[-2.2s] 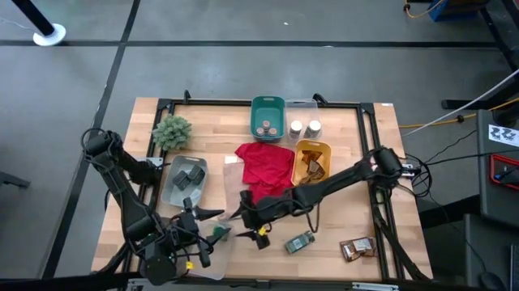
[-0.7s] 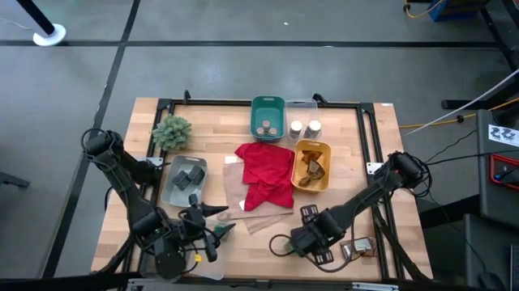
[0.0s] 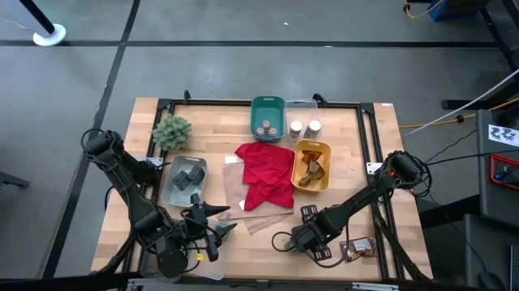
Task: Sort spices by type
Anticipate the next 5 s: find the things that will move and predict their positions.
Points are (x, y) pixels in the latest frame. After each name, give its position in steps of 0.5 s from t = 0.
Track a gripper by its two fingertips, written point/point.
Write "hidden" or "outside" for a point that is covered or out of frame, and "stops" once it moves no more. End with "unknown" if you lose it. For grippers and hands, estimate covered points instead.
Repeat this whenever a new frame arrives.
robot's left gripper: (231, 207)/(237, 222) (236, 203)/(243, 217) (254, 212)/(260, 225) (259, 215)/(265, 228) (259, 215)/(265, 229) (259, 215)/(265, 229) (259, 215)/(265, 228) (259, 215)/(265, 228) (259, 215)/(265, 228) (259, 215)/(265, 228) (261, 211)/(268, 222)
robot's right gripper: (312, 245)/(308, 230) (312, 244)/(309, 233) (303, 243)/(301, 232) (299, 235)/(298, 230) (302, 239)/(298, 226) (303, 244)/(297, 228) (303, 242)/(297, 226) (302, 244)/(295, 229) (311, 241)/(303, 226) stops

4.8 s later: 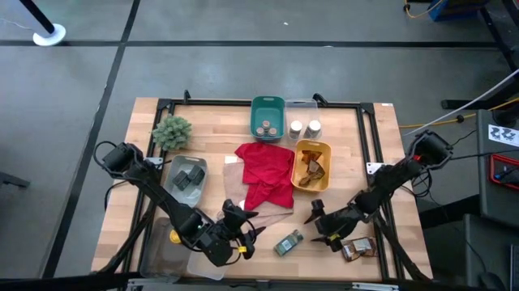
green-capped spice bottle: (289, 243) (289, 243) (289, 243) (289, 243) (288, 242) (283, 244) (274, 247) (264, 237) (259, 221) (264, 218) (265, 219)
robot's left gripper: (260, 213)/(266, 226) (262, 207)/(270, 218) (263, 205)/(270, 217) (263, 205)/(270, 217) (263, 205)/(270, 217) (263, 205)/(271, 217) (258, 216)/(262, 232) (245, 226)/(249, 243) (258, 216)/(263, 232) (259, 209)/(265, 222) (262, 207)/(267, 220)
robot's right gripper: (310, 240)/(304, 225) (309, 241)/(302, 225) (303, 242)/(297, 226) (299, 245)/(292, 230) (295, 246)/(289, 233) (295, 247)/(291, 236) (288, 251)/(284, 240) (270, 243)/(265, 230) (269, 225)/(267, 212) (281, 222)/(279, 210) (281, 224)/(280, 211)

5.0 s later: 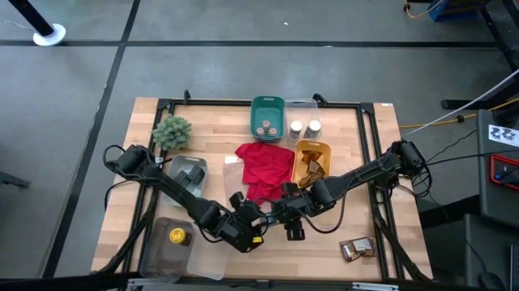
green-capped spice bottle: (265, 219) (266, 219) (267, 219) (267, 220) (267, 221) (267, 221) (266, 224) (243, 241) (220, 259) (216, 264) (218, 258)
robot's left gripper: (262, 207)/(267, 220) (265, 210)/(270, 223) (272, 213)/(276, 227) (278, 215)/(281, 229) (273, 218)/(276, 232) (274, 219)/(276, 230) (272, 221)/(274, 232) (248, 234)/(251, 246) (221, 256)/(223, 269) (221, 255)/(223, 267) (222, 251)/(226, 263)
robot's right gripper: (281, 224)/(280, 211) (282, 224)/(281, 212) (284, 226)/(283, 213) (281, 229)/(280, 216) (279, 232)/(277, 219) (276, 233)/(274, 220) (280, 229)/(276, 214) (285, 207)/(284, 190) (283, 202)/(284, 186) (281, 197)/(283, 181) (281, 197)/(283, 181)

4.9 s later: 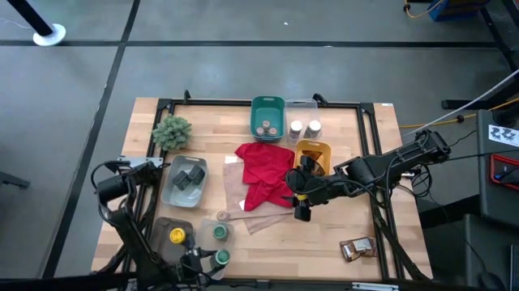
green-capped spice bottle: (218, 260) (220, 251) (221, 250) (221, 249) (221, 249) (221, 249) (221, 249) (221, 250) (221, 250) (216, 252) (214, 254)
robot's left gripper: (223, 253)/(226, 264) (223, 243)/(227, 254) (225, 243)/(229, 253) (225, 240)/(231, 252) (223, 242)/(229, 254) (223, 242)/(228, 255) (223, 242)/(228, 255) (223, 242)/(229, 255) (224, 242)/(229, 255) (225, 240)/(230, 253) (221, 244)/(226, 258)
robot's right gripper: (281, 197)/(283, 181) (281, 197)/(283, 181) (281, 197)/(283, 181) (281, 197)/(283, 181) (276, 208)/(278, 192) (247, 228)/(248, 213) (235, 239)/(235, 225) (232, 239)/(233, 224) (232, 239)/(233, 225) (228, 245)/(228, 230) (230, 248)/(229, 233)

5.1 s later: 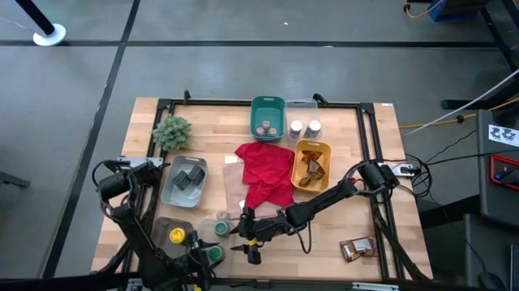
brown spice packet with white label: (358, 249) (358, 249) (358, 249) (358, 249) (358, 249) (358, 249) (356, 248) (354, 247) (341, 251) (337, 254) (337, 254)
robot's left gripper: (220, 244)/(224, 259) (218, 244)/(222, 258) (218, 238)/(223, 253) (232, 211)/(239, 225) (245, 207)/(252, 221) (248, 209)/(255, 223) stops
robot's right gripper: (230, 249)/(229, 234) (240, 246)/(238, 231) (277, 243)/(275, 228) (315, 257)/(313, 242) (349, 263)/(349, 247) (372, 260)/(373, 245) (366, 253)/(366, 239) (361, 252)/(362, 238) (348, 258)/(348, 243) (346, 259)/(345, 244) (344, 259)/(341, 246)

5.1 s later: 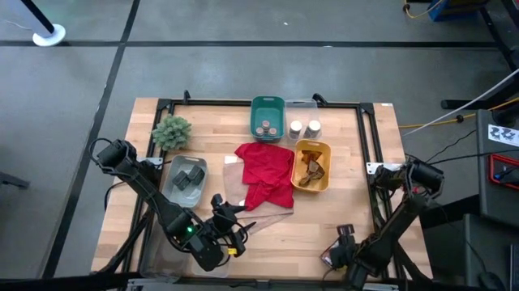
brown spice packet with white label: (337, 254) (341, 236) (338, 213) (333, 192) (340, 153) (339, 136) (330, 141) (324, 146) (322, 150) hidden hidden
robot's right gripper: (342, 257)/(340, 246) (345, 241)/(345, 238) (340, 212)/(339, 210) (338, 192)/(338, 190) (345, 151)/(346, 149) (345, 129)/(345, 127) (337, 129)/(337, 127) (331, 134)/(331, 132) (330, 141)/(330, 139) (331, 148)/(331, 145) (332, 152)/(331, 145)

